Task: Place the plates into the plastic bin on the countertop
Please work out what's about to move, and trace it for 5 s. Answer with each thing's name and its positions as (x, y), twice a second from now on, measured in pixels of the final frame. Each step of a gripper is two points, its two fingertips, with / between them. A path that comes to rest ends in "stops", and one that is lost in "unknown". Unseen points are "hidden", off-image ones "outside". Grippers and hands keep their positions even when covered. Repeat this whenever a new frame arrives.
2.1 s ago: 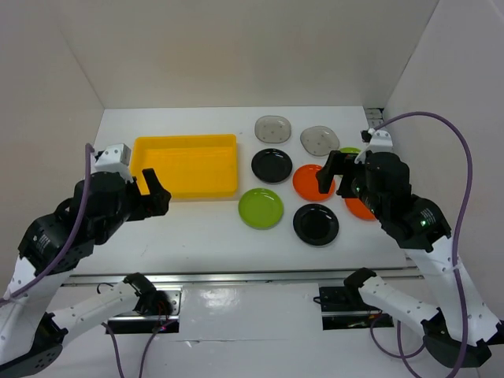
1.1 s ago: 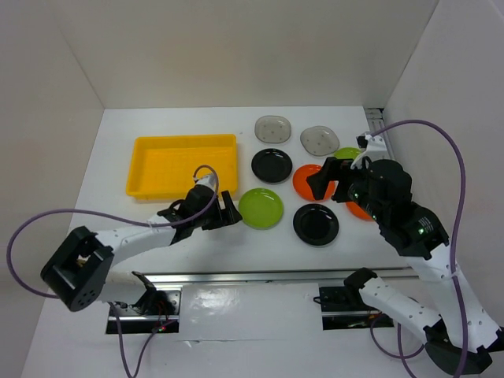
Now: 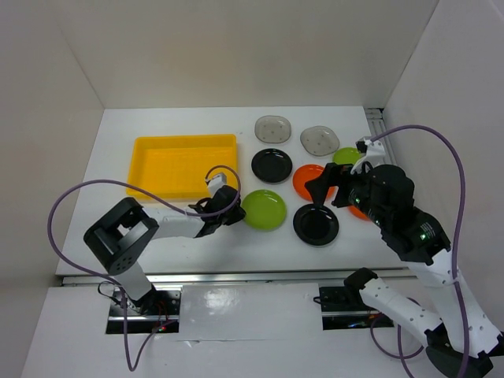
green plate: (264, 209) (272, 209) (211, 153) (197, 158) (202, 168) (202, 169) (202, 169) (202, 169) (202, 169) (202, 169) hidden
black plate: (316, 224) (316, 224) (316, 224) (316, 224) (316, 224) (316, 224) (316, 224) (305, 222) (214, 137) (200, 158) (201, 168)
robot's left gripper: (241, 212)/(243, 211) (248, 210)/(251, 209) (189, 161)/(192, 159) (178, 163)/(180, 162) (179, 162)/(198, 147) (275, 215)/(296, 216) (291, 213)/(303, 213) (292, 218)/(292, 218) (196, 140)/(197, 139) (180, 163)/(181, 162) (194, 158)/(214, 144)
robot's right gripper: (305, 181)/(333, 178) (307, 181)/(335, 178) (303, 185)/(330, 183) (297, 190)/(322, 188) (299, 186)/(324, 183) (314, 170)/(342, 170) (317, 177)/(345, 175) (314, 179)/(341, 177) (290, 186)/(315, 184) stops

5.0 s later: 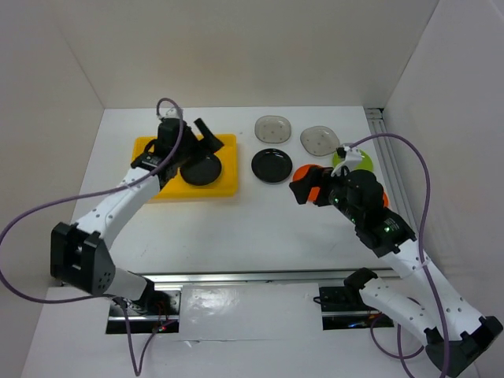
orange plate: (313, 183) (313, 183) (313, 183) (314, 183) (318, 184) (303, 190) (208, 152) (198, 164) (201, 168) stops
black plate: (272, 165) (272, 165) (272, 165) (272, 165) (272, 165) (272, 165) (272, 165) (272, 165) (273, 168) (278, 175) (272, 175)
robot's left gripper: (200, 156)/(221, 143) (268, 204)/(289, 197) (293, 196)/(309, 187) (295, 193)/(305, 186) (300, 191)/(300, 190) (288, 191)/(288, 191) (189, 162)/(190, 162) (180, 172)/(181, 172) (172, 187)/(191, 171) (241, 179)/(265, 177) (262, 177)/(267, 176)
robot's right gripper: (290, 182)/(315, 181) (330, 167)/(357, 171) (340, 178)/(368, 182) (343, 182)/(370, 185) (341, 183)/(369, 186) (336, 184)/(363, 187) (289, 171)/(313, 175) (284, 167)/(301, 172) (287, 166)/(288, 167) (300, 161)/(300, 161) (301, 174)/(301, 174)

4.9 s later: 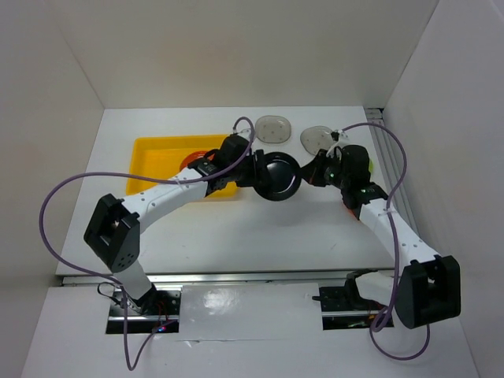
black plate: (277, 176) (252, 168) (209, 165) (197, 167) stops
orange plate: (366, 201) (366, 201) (366, 201) (366, 201) (366, 200) (366, 199) (366, 199) (366, 199) (362, 199) (353, 198) (338, 195)
robot's left gripper: (256, 180)/(271, 179) (253, 172)/(256, 171) (184, 168)/(187, 166) (185, 179)/(199, 162) (186, 188)/(204, 172) (188, 189)/(207, 175) (191, 195)/(210, 181) (193, 194)/(211, 181) (193, 194)/(211, 181) (193, 195)/(211, 183) (198, 194)/(216, 183)
robot's right gripper: (298, 170)/(298, 170) (291, 172)/(309, 176) (338, 172)/(361, 188) (353, 191)/(373, 212) (356, 211)/(370, 234) (357, 216)/(367, 237) (360, 210)/(368, 233) (363, 207)/(367, 227) (362, 211)/(364, 220) (361, 214)/(362, 216) (356, 211)/(356, 212)

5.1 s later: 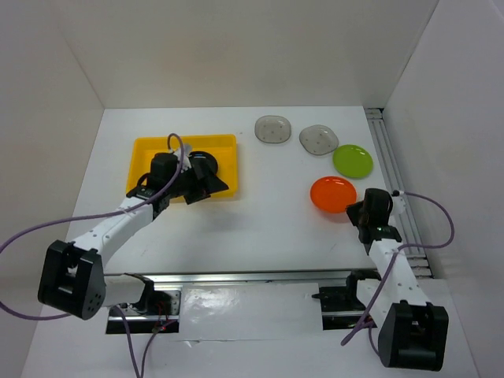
orange plate: (333, 195) (305, 196) (276, 196) (216, 154) (191, 165) (197, 167) stops
green plate: (353, 161) (353, 161) (353, 161) (353, 161) (353, 161) (353, 161) (353, 161) (351, 160) (334, 165) (298, 179) (280, 180)
robot's left gripper: (209, 194)/(227, 186) (243, 194)/(260, 190) (257, 192)/(257, 192) (198, 160)/(198, 160) (173, 171)/(173, 171) (174, 183)/(192, 166) (173, 184)/(193, 167) (172, 185)/(193, 170) (184, 183)/(204, 169) (243, 174)/(258, 170) (255, 178)/(261, 176)
robot's right gripper: (349, 206)/(349, 207) (311, 194)/(312, 195) (298, 194)/(301, 195) (340, 166)/(355, 187) (348, 186)/(360, 208) (363, 175)/(371, 197) (363, 167)/(369, 183) (362, 169)/(364, 175) (355, 177)/(355, 177) (319, 179)/(319, 179) (299, 179)/(299, 179)

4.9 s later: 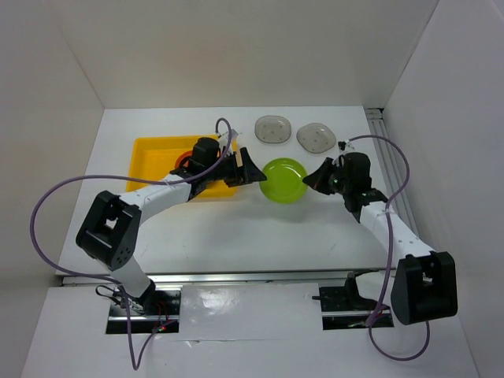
green plate: (283, 180) (270, 180) (211, 156) (197, 163) stops
clear plate: (316, 138) (316, 138) (316, 138) (316, 138) (316, 138) (316, 144) (290, 169) (275, 179) (246, 166) (194, 148) (195, 160)
robot's left gripper: (251, 180)/(265, 176) (255, 178)/(257, 177) (189, 151)/(190, 150) (173, 174)/(189, 158) (167, 178)/(186, 160) (171, 180)/(192, 165) (223, 161)/(246, 157) (244, 168)/(258, 167) (236, 165)/(237, 164) (169, 154)/(169, 154) (163, 170)/(171, 162)
robot's right gripper: (304, 179)/(304, 179) (288, 180)/(300, 184) (314, 170)/(334, 183) (331, 161)/(347, 177) (324, 139)/(337, 152) (330, 151)/(330, 151) (312, 163)/(312, 163) (295, 176)/(295, 176) (286, 166)/(305, 172) (288, 152)/(306, 160) (280, 124)/(296, 131)

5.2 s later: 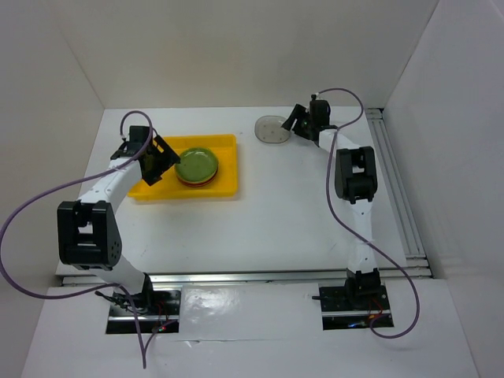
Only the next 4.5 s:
clear plate: (272, 129) (278, 137) (270, 156) (254, 167) (237, 160) (200, 146) (194, 157) (195, 159) (196, 162) (196, 163)
robot's left gripper: (160, 178)/(178, 161) (155, 167)/(177, 150) (211, 162)/(233, 155) (227, 161)/(230, 160) (221, 158)/(221, 158) (169, 145)/(169, 145) (169, 155)/(170, 155) (171, 160)/(171, 159) (164, 158)/(183, 144) (159, 175)/(184, 167)
robot's right gripper: (283, 126)/(295, 132) (291, 135)/(291, 135) (287, 151)/(287, 151) (270, 160)/(270, 160) (258, 160)/(273, 160) (277, 168)/(298, 170) (280, 180)/(300, 183) (279, 180)/(300, 182) (279, 178)/(299, 180) (276, 161)/(301, 158)

